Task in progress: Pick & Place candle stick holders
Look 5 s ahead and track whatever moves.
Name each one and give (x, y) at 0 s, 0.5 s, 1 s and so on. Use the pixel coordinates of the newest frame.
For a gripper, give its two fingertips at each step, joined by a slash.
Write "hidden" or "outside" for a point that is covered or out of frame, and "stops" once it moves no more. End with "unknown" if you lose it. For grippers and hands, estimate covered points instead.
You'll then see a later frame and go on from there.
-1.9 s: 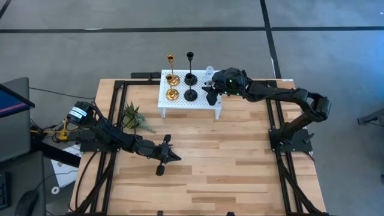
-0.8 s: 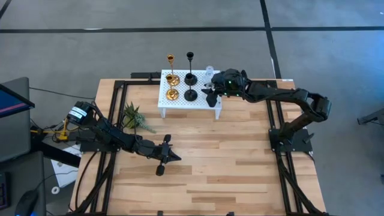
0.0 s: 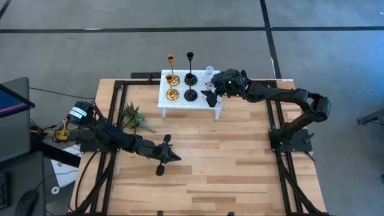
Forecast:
robot's right gripper: (201, 92)/(205, 85) (200, 90)/(204, 83) (203, 86)/(207, 79) (209, 92)/(211, 84) (212, 104)/(212, 103) (223, 113)/(223, 113) (233, 115)/(233, 115) (239, 120)/(239, 120) (246, 120)/(246, 120) stops

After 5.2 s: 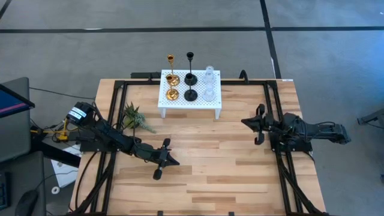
robot's left gripper: (179, 165)/(179, 165) (179, 165)/(179, 165) (179, 165)/(179, 165) (179, 165)/(179, 165) (180, 162)/(180, 162) (174, 153)/(174, 153) (175, 132)/(175, 132) (164, 130)/(164, 130) (156, 130)/(156, 130) (149, 131)/(149, 131) (144, 130)/(144, 130)

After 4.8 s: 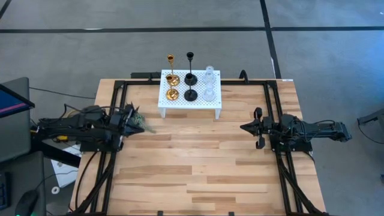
robot's left gripper: (146, 131)/(146, 131) (148, 132)/(148, 132) (154, 134)/(154, 135) (154, 136)/(154, 136) (155, 138)/(155, 138) (155, 140)/(155, 140) (155, 138)/(155, 138) (154, 135)/(154, 135) stops

